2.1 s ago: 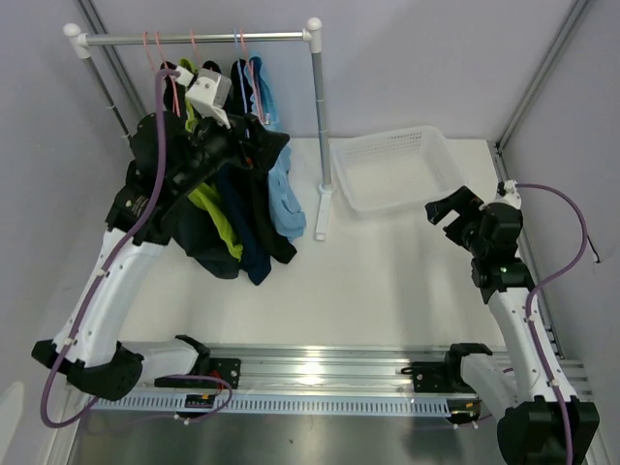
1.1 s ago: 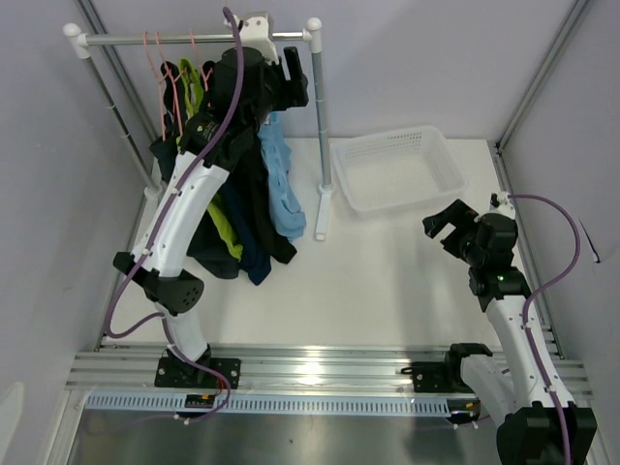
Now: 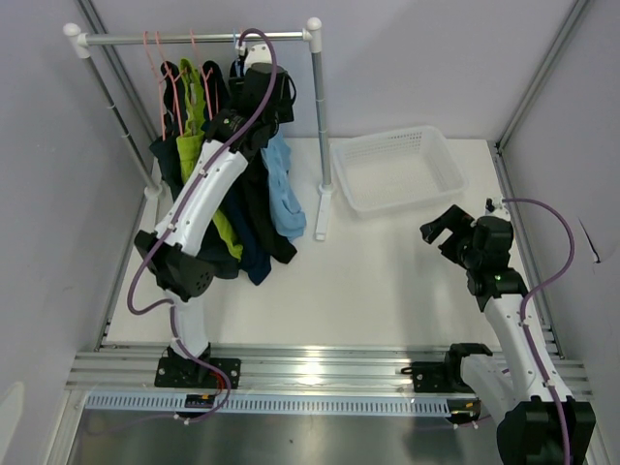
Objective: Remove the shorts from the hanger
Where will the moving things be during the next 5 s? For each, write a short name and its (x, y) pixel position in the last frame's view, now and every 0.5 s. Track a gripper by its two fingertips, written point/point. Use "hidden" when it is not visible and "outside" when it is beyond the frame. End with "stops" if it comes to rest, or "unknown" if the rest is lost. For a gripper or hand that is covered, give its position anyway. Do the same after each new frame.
light blue shorts: (278, 165) (278, 165) (283, 167) (280, 165) (275, 144) (270, 142) (264, 147) (264, 165) (270, 181) (354, 175) (379, 146)
pink hanger: (255, 85) hidden (260, 85) (260, 85) (256, 77) (250, 83) (239, 95) (235, 124) (233, 131) (229, 216) (229, 234)
robot's left gripper: (250, 110)/(279, 106) (254, 97)/(272, 94) (259, 89)/(262, 88) (262, 87)/(262, 87) (258, 75)/(258, 75) (254, 79)/(254, 79) (238, 94)/(238, 94) (237, 93)/(237, 93) (239, 100)/(239, 100) (237, 188)/(237, 188) (243, 218)/(243, 218)
robot's right gripper: (423, 227)/(448, 244) (421, 230)/(446, 247) (420, 232)/(445, 249) (414, 230)/(440, 245) (328, 181)/(358, 173) (242, 224)/(277, 210) (264, 207)/(267, 206) (268, 283)/(268, 283) (300, 259)/(300, 258) (370, 102)/(370, 102) (416, 18)/(416, 19)

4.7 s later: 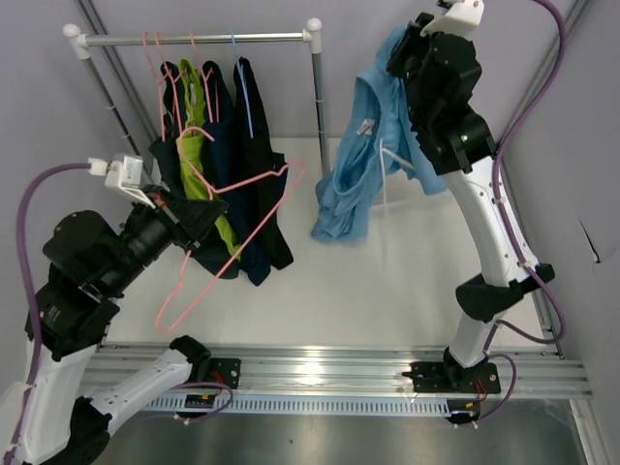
light blue shorts: (375, 147) (383, 144) (380, 180) stops
black shorts: (259, 170) (259, 170) (259, 170) (259, 170) (259, 170) (259, 170) (259, 170) (259, 170) (253, 161) (244, 155) (238, 162)
pink hanger: (223, 228) (235, 240) (246, 209) (268, 121) (278, 106) (285, 105) (284, 105) (285, 100) (288, 104) (292, 98) (291, 106)
blue hanger: (243, 89) (243, 89) (243, 89) hidden hidden (243, 89) (243, 89) (243, 89) (233, 80) (223, 78) (212, 89)
robot's left gripper: (227, 201)/(227, 201) (246, 223)/(246, 223) (255, 195)/(255, 195) (271, 98)/(271, 98) (286, 79)/(286, 79) (261, 86)/(293, 81) (214, 83)/(246, 75) (239, 104)/(254, 101) (243, 93)/(243, 93) (235, 89)/(235, 89) (227, 100)/(227, 100)
robot's right gripper: (403, 32)/(403, 32) (445, 11)/(446, 11) (405, 132)/(434, 143) (395, 166)/(429, 178) (397, 208)/(432, 216) (393, 219)/(428, 226) (391, 224)/(426, 231) (396, 228)/(431, 235) (387, 231)/(422, 236) (254, 198)/(295, 183) (193, 226)/(231, 206)

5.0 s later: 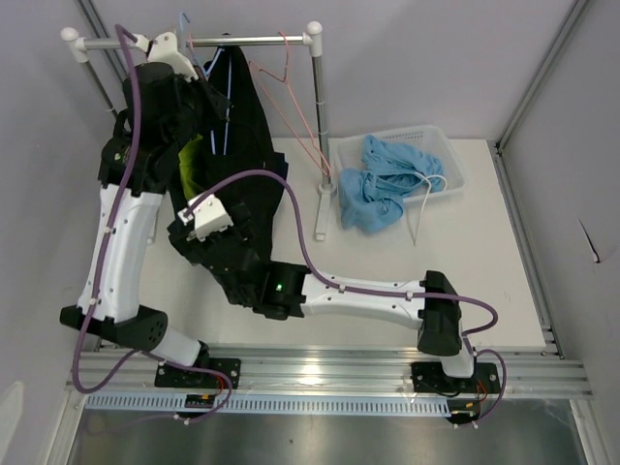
black shorts: (237, 162) (235, 177) (233, 181) (232, 179) (234, 180) (241, 178) (256, 185) (271, 205) (312, 194) (363, 149) (388, 119)
blue hanger: (211, 89) (201, 96) (198, 98) (200, 98) (201, 99) (206, 106) (214, 132) (207, 191) (211, 249) (218, 274) (220, 279)
robot's left gripper: (226, 100)/(226, 100) (209, 116)/(209, 116) (213, 109)/(213, 109) (213, 112)/(213, 112) (216, 112)/(216, 112) (219, 107)/(219, 107) (227, 105)/(227, 105) (219, 196)/(219, 196) (246, 258)/(246, 258) (233, 281)/(233, 281) (231, 275)/(231, 275)
robot's right gripper: (193, 226)/(231, 206) (218, 234)/(218, 234) (205, 286)/(248, 262) (213, 235)/(258, 218) (200, 222)/(245, 207) (221, 233)/(221, 233) (253, 255)/(254, 254) (270, 148)/(271, 148) (324, 133)/(324, 133) outside (427, 20)/(427, 20)

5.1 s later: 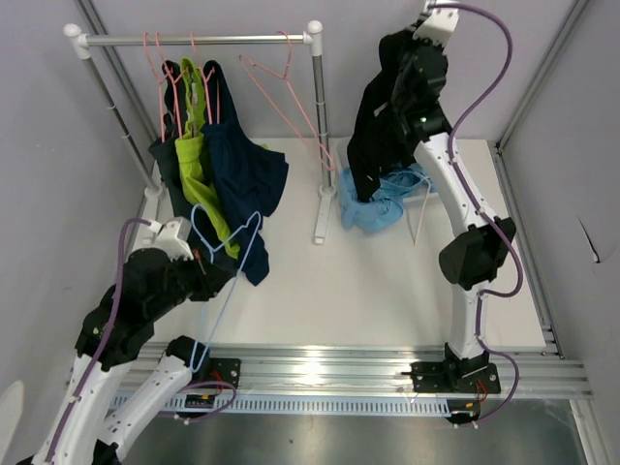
black shorts: (385, 121) (381, 139) (380, 148) stops
navy shorts: (242, 176) (242, 176) (242, 176) (242, 176) (242, 176) (242, 176) (242, 176) (238, 169) (230, 169) (227, 167) (224, 175)
blue hanger: (220, 277) (239, 163) (259, 102) (264, 110) (269, 105) (262, 108) stops
pink hanger: (206, 82) (206, 82) (206, 82) (206, 85) (206, 83) (206, 82) (206, 82) (200, 75) (192, 84) (187, 98) (182, 111)
robot's left gripper: (231, 273)/(231, 273) (248, 151)/(248, 151) (281, 84)/(281, 84) (275, 110)/(275, 110) (229, 95)/(250, 91) (194, 95)/(214, 90) (206, 105)/(211, 103) (207, 99)/(207, 99) (197, 104)/(197, 104) (196, 119)/(196, 119) (186, 127)/(186, 127)
robot's right gripper: (424, 29)/(424, 29) (399, 154)/(435, 165) (397, 217)/(433, 225) (406, 223)/(441, 233) (398, 232)/(433, 239) (397, 238)/(434, 244) (399, 239)/(436, 246) (383, 239)/(421, 241) (243, 228)/(286, 213) (183, 230)/(226, 212) (219, 254)/(219, 254)

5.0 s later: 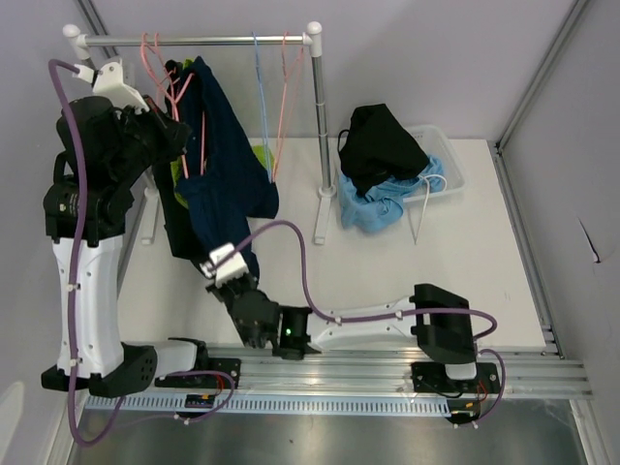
navy shorts: (224, 174) (241, 193) (259, 216) (325, 213) (416, 146) (423, 108) (412, 150) (418, 159) (423, 165) stops
lime green shorts: (205, 165) (210, 166) (214, 168) (218, 171) stops
pink hanger: (182, 109) (185, 144) (187, 182) (196, 212) (208, 219) (210, 216) (212, 216) (208, 165) (218, 83) (229, 95) (240, 103)
robot's left gripper: (186, 127)/(186, 127) (186, 119)/(186, 119) (192, 194)/(192, 194) (200, 198)/(200, 198) (212, 211)/(212, 211) (213, 207)/(213, 207) (216, 208)/(216, 208) (212, 156)/(212, 156) (218, 74)/(218, 74) (243, 100)/(243, 100) (169, 94)/(210, 84)
robot's right gripper: (219, 254)/(219, 254) (240, 285)/(240, 285) (246, 204)/(246, 204) (347, 157)/(347, 157) outside (400, 48)/(401, 48) (427, 133)/(428, 134) (422, 177)/(453, 192) (396, 198)/(430, 206) (392, 208)/(426, 215) (386, 213)/(420, 219)

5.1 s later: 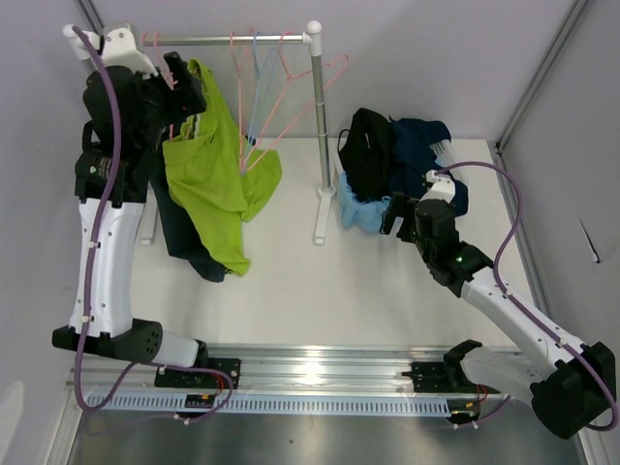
lime green shorts: (220, 171) (220, 171) (220, 171) (219, 167) (215, 164) (212, 166) (212, 178) (226, 211) (241, 228) (280, 266) (407, 192)
pink hanger: (241, 103) (233, 108) (235, 103) (232, 105) (236, 106) (241, 106) (238, 108) (241, 106) (255, 104) (255, 101) (245, 104)
pink hanger: (172, 85) (172, 85) (172, 85) (167, 80) (163, 78) (161, 85) (164, 112) (172, 147) (186, 185) (188, 188) (192, 195)
robot's left gripper: (157, 93)/(198, 82) (151, 111)/(184, 101) (158, 118)/(186, 109) (180, 111)/(180, 111) (173, 94)/(173, 94) (181, 106)/(181, 106) (174, 123)/(174, 123) (184, 144)/(184, 144) (196, 192)/(196, 192) stops
robot's right gripper: (385, 214)/(419, 219) (386, 217)/(421, 223) (387, 220)/(421, 226) (385, 224)/(419, 229) (323, 229)/(358, 218) (173, 242)/(210, 215) (179, 222)/(180, 221) (244, 301)/(244, 301) (246, 175)/(246, 175) (296, 253)/(297, 253) (439, 71)/(440, 71)

